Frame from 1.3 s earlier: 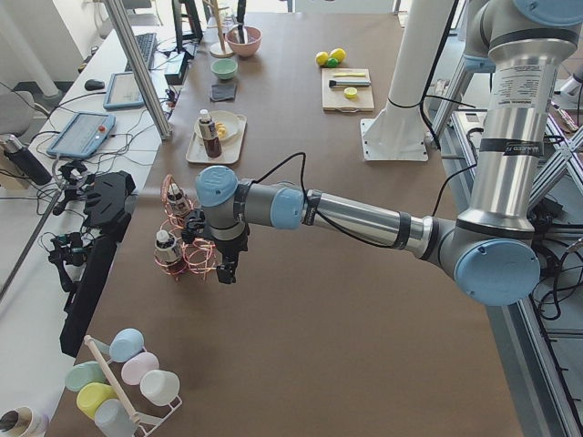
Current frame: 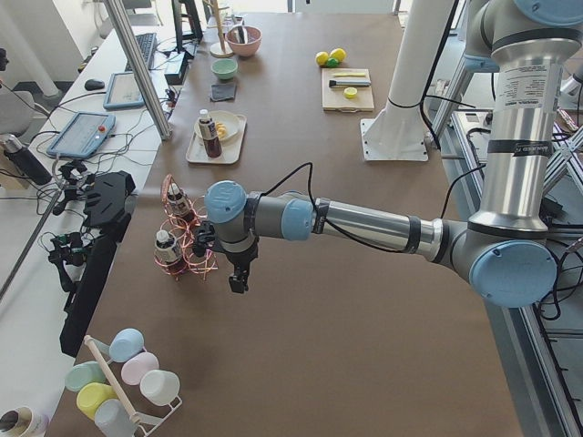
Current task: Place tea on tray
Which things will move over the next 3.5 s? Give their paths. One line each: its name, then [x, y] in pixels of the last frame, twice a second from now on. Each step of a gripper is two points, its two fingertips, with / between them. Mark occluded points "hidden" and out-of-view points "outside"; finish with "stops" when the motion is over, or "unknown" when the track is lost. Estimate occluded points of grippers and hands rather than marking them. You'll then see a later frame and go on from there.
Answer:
robot's left gripper: [247, 292]/[256, 262] [248, 302]/[254, 270] [257, 327]/[261, 294] [257, 327]/[261, 294] [259, 329]/[262, 296] [259, 330]/[263, 296] [260, 329]/[264, 295] [265, 326]/[268, 292]

